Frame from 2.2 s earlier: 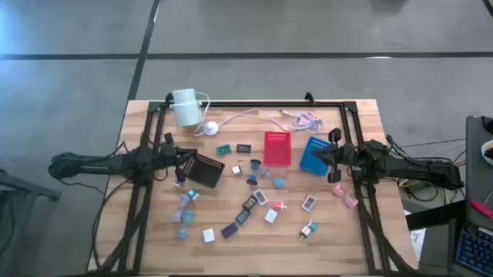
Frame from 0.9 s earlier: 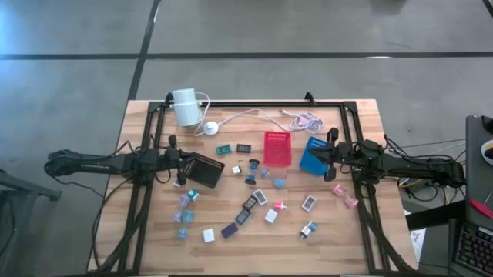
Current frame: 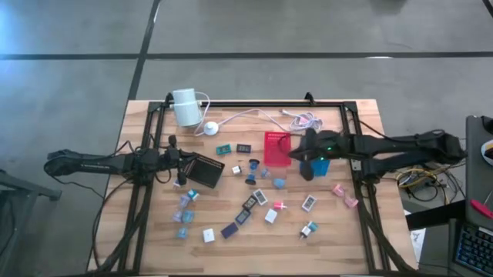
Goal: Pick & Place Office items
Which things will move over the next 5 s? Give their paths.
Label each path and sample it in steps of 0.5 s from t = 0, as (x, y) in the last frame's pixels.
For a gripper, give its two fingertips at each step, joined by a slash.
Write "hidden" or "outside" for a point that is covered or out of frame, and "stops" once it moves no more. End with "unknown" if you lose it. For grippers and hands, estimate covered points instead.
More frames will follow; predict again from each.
light blue hourglass: (272, 178) (272, 178) (272, 178) (272, 178) (272, 178) (271, 178) (269, 176) (271, 168) stops
robot's left gripper: (200, 155)/(200, 155) (200, 155)/(200, 155) (200, 156)/(200, 156) (200, 156)/(200, 156) (200, 156)/(200, 156) (200, 156)/(200, 156) (200, 156)/(200, 156) (199, 150)/(199, 150) (218, 138)/(219, 153) (251, 148)/(247, 170) (266, 154)/(261, 176)
robot's right gripper: (287, 158)/(287, 157) (281, 185)/(283, 177) (278, 189)/(285, 176) (280, 188)/(287, 175) (278, 186)/(286, 175) (279, 186)/(284, 178) (275, 187)/(279, 178) (282, 174)/(285, 164) (281, 172)/(284, 162) (282, 177)/(284, 167) (282, 176)/(284, 166)

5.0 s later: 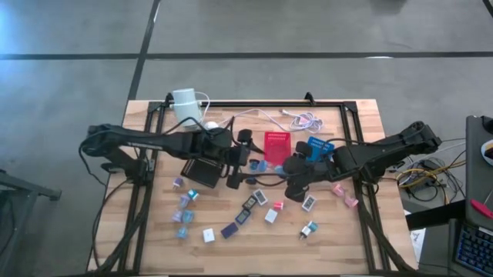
light blue hourglass: (270, 168) (270, 168) (270, 168) (268, 166) (261, 164) (240, 159) (239, 160) (247, 160) stops
robot's left gripper: (266, 154)/(261, 176) (269, 156)/(264, 177) (268, 158)/(265, 173) (268, 159)/(265, 171) (254, 153)/(252, 166) (228, 151)/(226, 163) (230, 152)/(228, 164) (239, 152)/(237, 165) stops
robot's right gripper: (282, 176)/(284, 166) (281, 176)/(283, 166) (281, 176)/(283, 166) (282, 176)/(283, 165) (285, 172)/(288, 154) (273, 170)/(277, 152) (269, 170)/(275, 152) (257, 171)/(264, 151) (255, 173)/(261, 153) (255, 173)/(260, 155) (256, 172)/(258, 162)

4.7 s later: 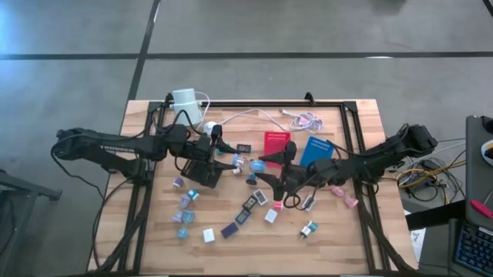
light blue hourglass: (249, 163) (249, 163) (249, 162) (249, 163) (252, 163) (264, 162) (291, 155) (307, 152) hidden hidden hidden
robot's left gripper: (240, 155)/(237, 167) (240, 154)/(237, 166) (240, 154)/(237, 166) (240, 154)/(237, 166) (226, 146)/(220, 170) (205, 156)/(202, 171) (204, 168)/(204, 170) stops
robot's right gripper: (255, 174)/(259, 160) (256, 173)/(258, 161) (256, 172)/(259, 157) (256, 171)/(258, 160) (259, 170)/(262, 159) (269, 170)/(271, 158) (292, 159)/(295, 148) (315, 160)/(318, 150) (318, 148)/(322, 140) stops

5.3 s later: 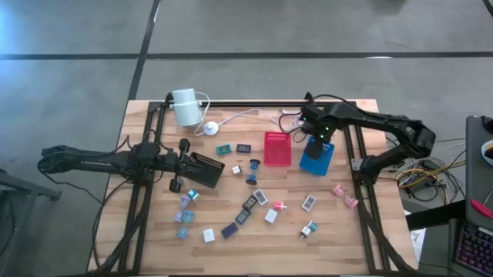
robot's left gripper: (204, 169)/(204, 170) (205, 169)/(204, 170) (205, 169)/(204, 170) (205, 170)/(204, 170) (205, 165)/(205, 166) (205, 165)/(205, 165) (206, 165)/(205, 166) (212, 141)/(212, 141) (241, 145)/(241, 146) (246, 144)/(244, 155) (248, 140)/(246, 153)
robot's right gripper: (313, 151)/(317, 145) (308, 149)/(313, 140) (309, 144)/(315, 133) (310, 143)/(311, 131) (309, 156)/(309, 146) (308, 157)/(308, 150) (309, 161)/(309, 158) (310, 159)/(310, 159) (308, 162)/(308, 161) stops

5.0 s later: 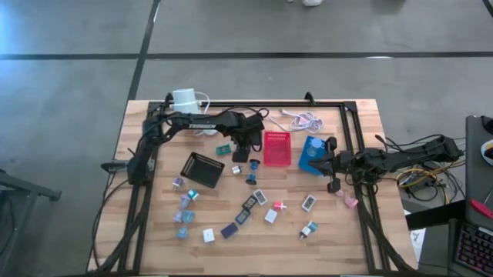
dark purple digital timer: hidden hidden hidden hidden (212, 148) (202, 154) (210, 149) (230, 133) hidden hidden hidden
robot's left gripper: (248, 140)/(246, 153) (247, 143)/(245, 154) (244, 144)/(243, 150) (239, 144)/(238, 150) (211, 145)/(210, 153) (204, 153)/(203, 160) (205, 153)/(204, 160) (227, 127)/(227, 134) (267, 131)/(267, 137) (280, 144)/(280, 150) (278, 141)/(279, 147)

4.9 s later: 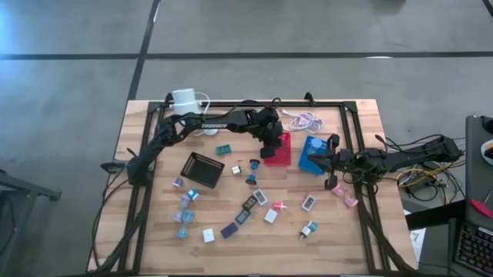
robot's left gripper: (278, 141)/(279, 147) (279, 143)/(279, 149) (278, 143)/(278, 149) (278, 144)/(279, 150) (278, 141)/(278, 153) (270, 130)/(269, 140) (223, 140)/(223, 141) (208, 161)/(208, 161) (205, 166)/(205, 166) (203, 166)/(203, 166) (182, 166)/(182, 167)

